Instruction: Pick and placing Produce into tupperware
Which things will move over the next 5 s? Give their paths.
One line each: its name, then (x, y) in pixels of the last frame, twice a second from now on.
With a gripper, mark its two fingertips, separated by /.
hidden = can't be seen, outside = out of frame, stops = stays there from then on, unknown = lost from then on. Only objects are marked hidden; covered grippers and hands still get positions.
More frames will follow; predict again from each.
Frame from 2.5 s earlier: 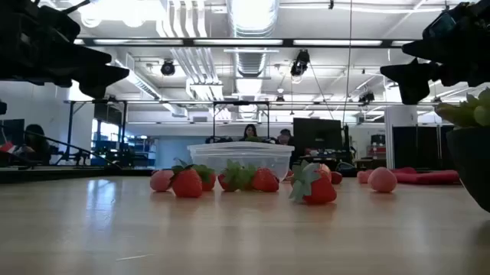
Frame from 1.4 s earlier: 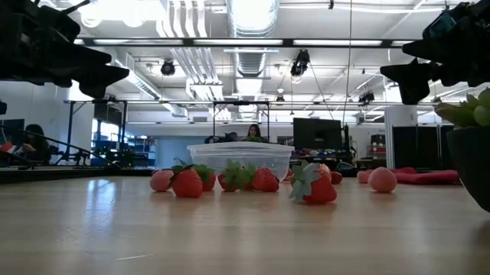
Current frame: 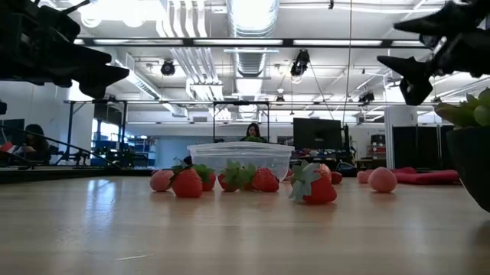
robot's right gripper: (389, 29)/(375, 59) (378, 42)/(375, 68) (383, 49)/(382, 73) (381, 50)/(381, 74) (375, 9)/(372, 34) (386, 51)/(396, 62) outside outside outside outside outside

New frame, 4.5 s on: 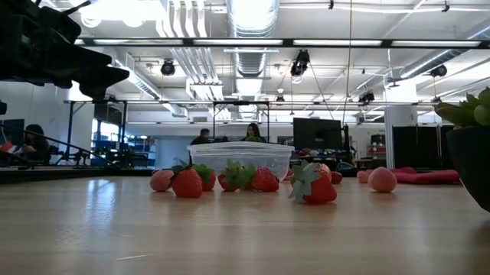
large pink-orange peach: hidden hidden hidden hidden hidden hidden (389, 101) (316, 120) (259, 142) (265, 166) (267, 168)
robot's right gripper: outside outside outside outside outside outside (376, 95)/(394, 105) (283, 112)/(295, 123) (259, 137)/(269, 138) (258, 134)/(272, 135) (266, 109)/(280, 112)

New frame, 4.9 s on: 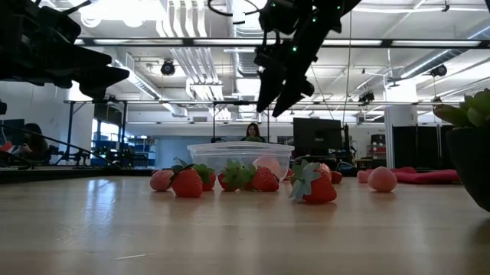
robot's right gripper: (258, 112)/(273, 116) (299, 102)/(312, 105) (339, 111)/(358, 116) (335, 113)/(354, 119) (304, 121)/(322, 126) (311, 113)/(327, 117) (360, 122)/(377, 126) (383, 148)/(392, 147) (368, 140)/(378, 142) (368, 137)/(379, 142) (362, 111)/(366, 118)

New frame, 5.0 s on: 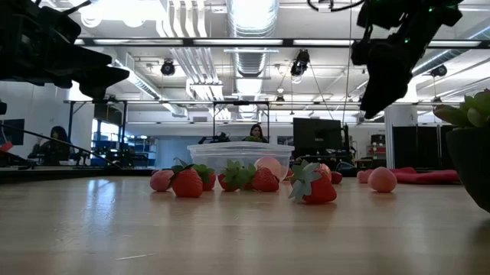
robot's right gripper: (362, 111)/(366, 118) (367, 78)/(368, 89) (368, 78)/(368, 90) (372, 72)/(372, 86) (379, 48)/(377, 65) (379, 49)/(377, 65) (386, 40)/(383, 57) (383, 45)/(382, 61) (367, 108)/(375, 110) (408, 146)/(428, 147) (383, 153)/(407, 154)

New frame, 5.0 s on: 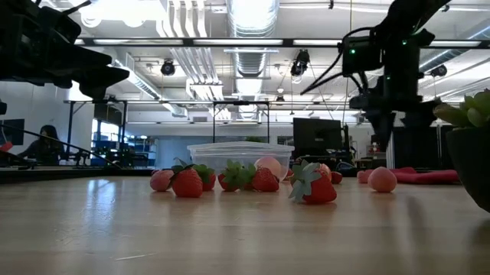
small pink fruit: (363, 177) (363, 177) (364, 177) (365, 177) (352, 162) (315, 126) (270, 119) hidden hidden hidden hidden
robot's right gripper: (383, 153)/(407, 154) (365, 173)/(387, 172) (357, 183)/(373, 180) (358, 179)/(367, 178) (361, 180)/(369, 178) (308, 115)/(314, 120) (260, 122)/(267, 127) (256, 117)/(270, 122) (321, 131)/(334, 129) (314, 161)/(329, 161) (319, 178)/(332, 176)

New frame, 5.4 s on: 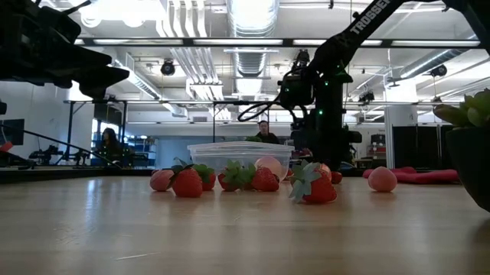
small pink fruit: hidden (309, 153) (264, 122) hidden hidden hidden hidden hidden hidden hidden hidden
robot's right gripper: (322, 177)/(330, 176) (304, 150)/(310, 152) (258, 119)/(265, 124) (273, 123)/(283, 129) (330, 136)/(339, 139) (340, 165)/(342, 163) (352, 173)/(345, 171) (344, 177)/(336, 174) (337, 179)/(331, 175) (337, 179)/(332, 176) (336, 166)/(333, 166)

